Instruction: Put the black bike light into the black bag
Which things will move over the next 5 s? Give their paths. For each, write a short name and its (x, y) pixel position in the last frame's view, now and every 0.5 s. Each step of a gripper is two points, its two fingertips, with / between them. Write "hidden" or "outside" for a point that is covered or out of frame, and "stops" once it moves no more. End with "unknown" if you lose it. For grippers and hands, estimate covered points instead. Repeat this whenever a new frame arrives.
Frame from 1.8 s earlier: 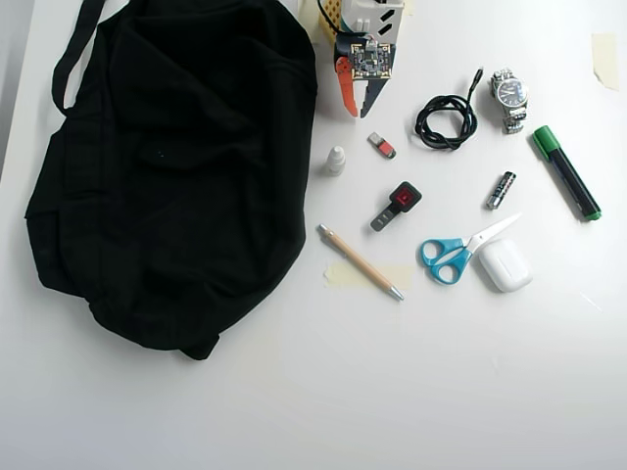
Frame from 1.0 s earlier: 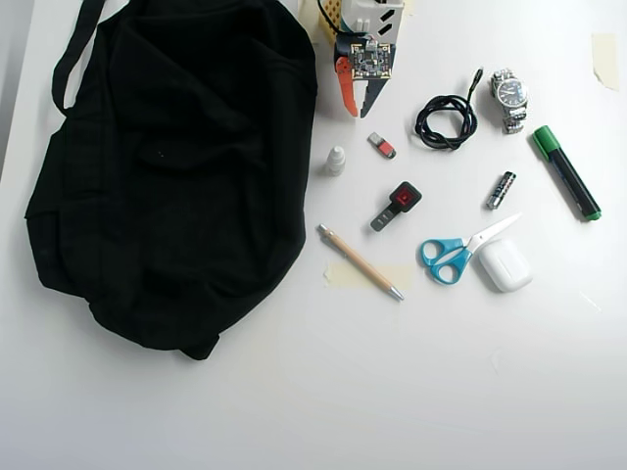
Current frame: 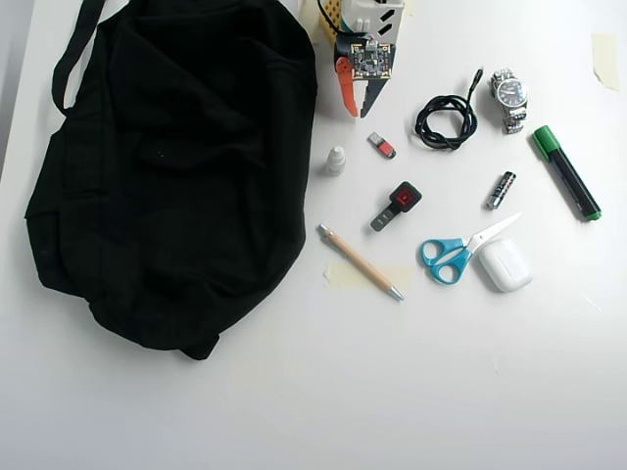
orange and gray gripper: (355, 117)/(362, 117) (355, 117)/(362, 118) (356, 118)/(363, 119) (370, 123)/(377, 124) (404, 133)/(411, 134) (426, 153)/(433, 153) (382, 193)/(414, 190) (374, 188)/(429, 179) (376, 194)/(435, 183) (378, 194)/(430, 185) (377, 197)/(427, 188)

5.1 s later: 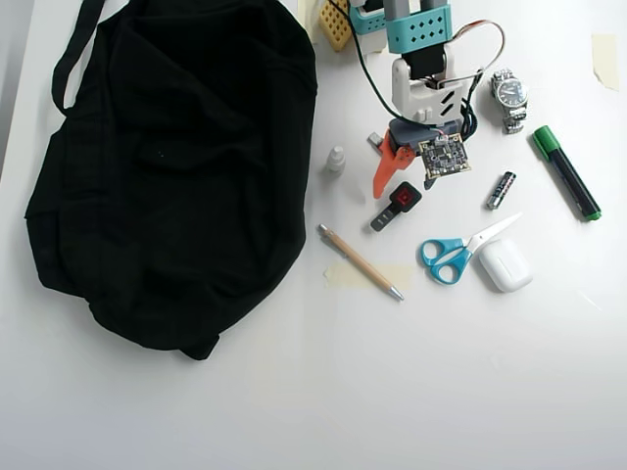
black bike light with red lens: (398, 205) (399, 206) (400, 208) (389, 198) (333, 144) (259, 105) (189, 107) (163, 145) (153, 189) stops
orange and gray gripper: (376, 198)/(426, 189) (381, 203)/(421, 197) (387, 208)/(416, 204) (378, 201)/(403, 200) (317, 151)/(356, 158) (246, 109)/(286, 126) (183, 106)/(210, 131) (156, 129)/(185, 163) (176, 117)/(227, 176) (413, 113)/(427, 123) (449, 133)/(457, 132)

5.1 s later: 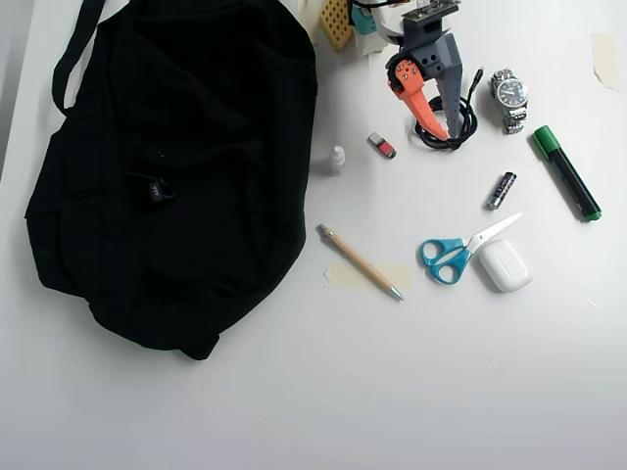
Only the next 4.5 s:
orange and gray gripper: (446, 138)/(455, 137) (367, 140)/(374, 141) (356, 127)/(362, 128) (356, 127)/(362, 128) (356, 127)/(362, 128) (356, 127)/(362, 128) (356, 129)/(362, 131) stops

